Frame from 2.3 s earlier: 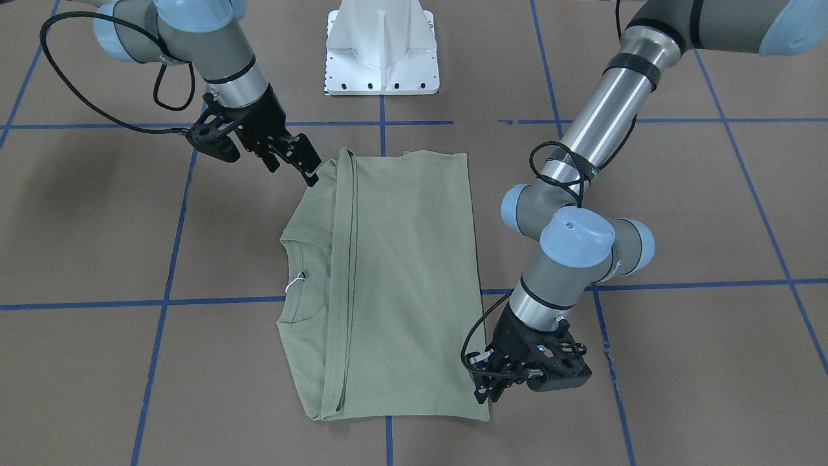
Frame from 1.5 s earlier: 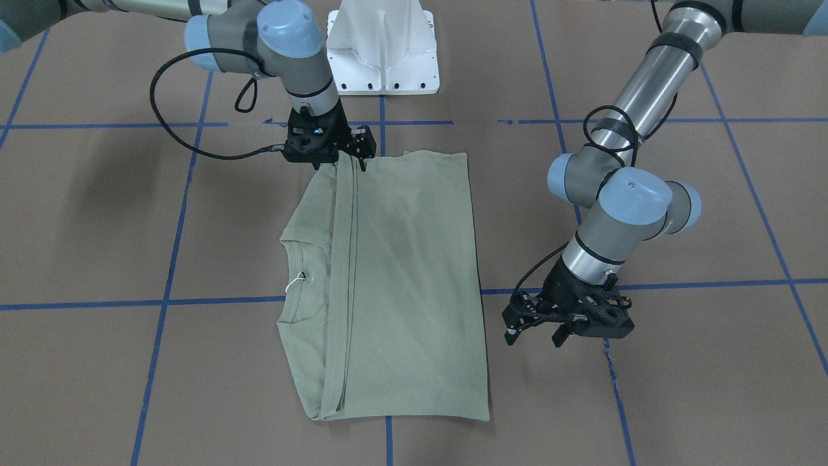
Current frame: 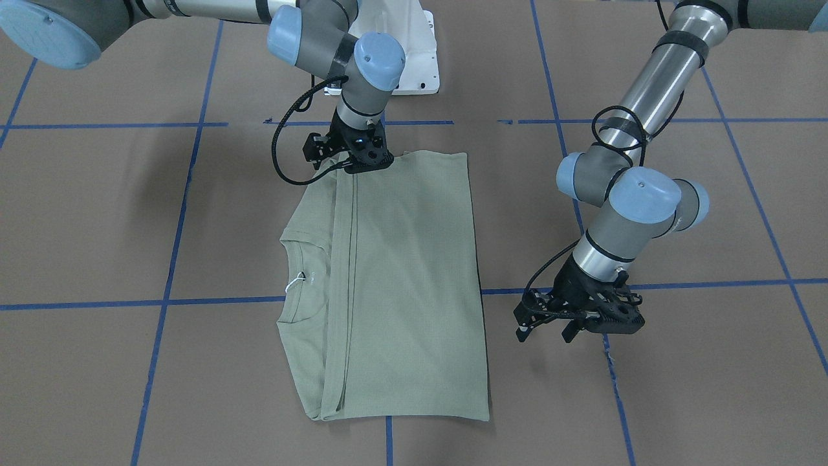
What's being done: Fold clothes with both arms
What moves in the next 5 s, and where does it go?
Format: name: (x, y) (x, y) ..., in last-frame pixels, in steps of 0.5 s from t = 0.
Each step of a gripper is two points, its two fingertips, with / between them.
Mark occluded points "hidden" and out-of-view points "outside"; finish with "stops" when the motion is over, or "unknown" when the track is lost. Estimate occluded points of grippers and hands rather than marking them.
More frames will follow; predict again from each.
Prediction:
robot's left gripper: (563, 340)/(520, 339) (557, 339)/(516, 337) (554, 337)/(512, 336) (552, 337)/(511, 335) (552, 336)/(511, 335) (551, 335)/(509, 333) (548, 334)/(506, 332) (548, 334)/(506, 331) (548, 334)/(507, 331) (547, 329)/(505, 326) (539, 311)/(499, 304)
robot's right gripper: (355, 160)/(317, 166) (320, 159)/(281, 166) (292, 151)/(250, 159) (330, 179)/(288, 190) (342, 222)/(299, 231) (306, 238)/(261, 248) (290, 235)/(243, 247) (332, 270)/(285, 279) (321, 305)/(272, 313) (290, 315)/(237, 323) (327, 242)/(280, 237)

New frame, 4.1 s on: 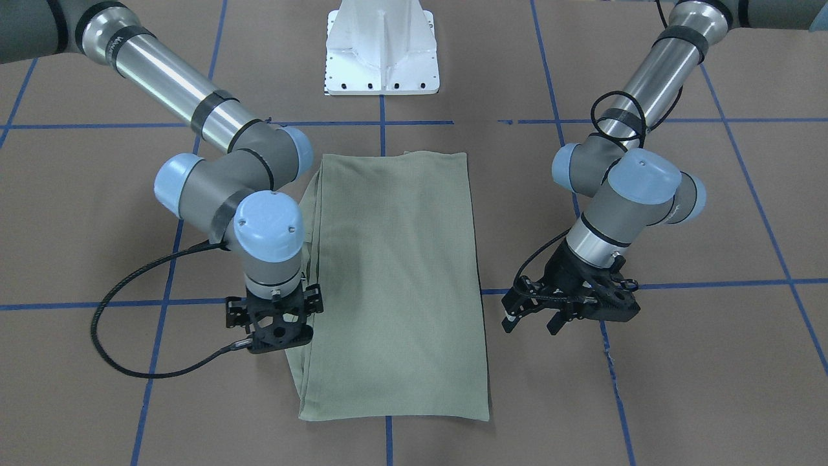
robot's left gripper: (548, 333)/(507, 330) (544, 326)/(503, 322) (536, 305)/(495, 296) (522, 293)/(482, 285) (523, 293)/(483, 285) (523, 293)/(484, 285) (521, 290)/(482, 283) (477, 222)/(445, 222) (469, 163)/(436, 166) (465, 152)/(435, 157) (462, 154)/(438, 158)
robot's right gripper: (304, 317)/(254, 326) (295, 302)/(242, 307) (338, 221)/(294, 212) (348, 181)/(315, 166) (342, 178)/(315, 163) (330, 173)/(320, 168) (326, 168)/(325, 167) (320, 160)/(319, 159) stops

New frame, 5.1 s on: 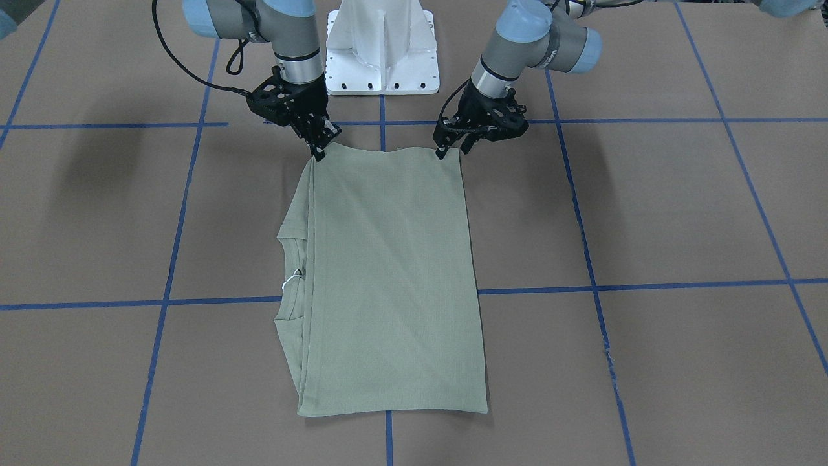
olive green shirt: (388, 283) (387, 280) (387, 277) (388, 273) (389, 270) (391, 267) (394, 271) (393, 273) stops
robot's left gripper: (462, 154)/(439, 158) (450, 157)/(449, 158) (455, 138)/(454, 138) (452, 85)/(451, 85) (445, 121)/(444, 121) (480, 220)/(479, 220) (484, 271)/(483, 271) (515, 340)/(504, 343) (554, 356)/(528, 360) (659, 341)/(628, 335) (772, 305)/(738, 296)
robot's right gripper: (319, 159)/(318, 158) (320, 158)/(319, 158) (325, 150)/(324, 150) (329, 103)/(328, 102) (318, 143)/(316, 142) (322, 238)/(320, 237) (334, 294)/(332, 293) (319, 362)/(299, 351) (291, 384)/(247, 366) (131, 362)/(76, 355) (18, 307)/outside

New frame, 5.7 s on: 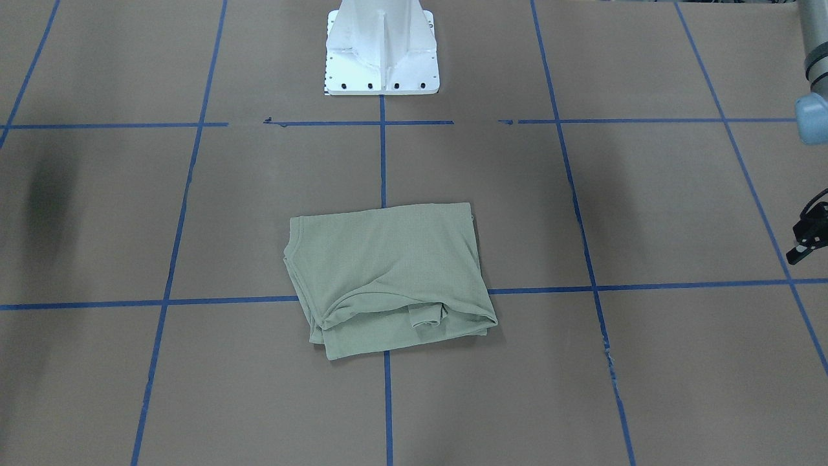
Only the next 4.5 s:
robot's left gripper: outside/(791, 261) outside outside/(826, 213) outside outside outside stops

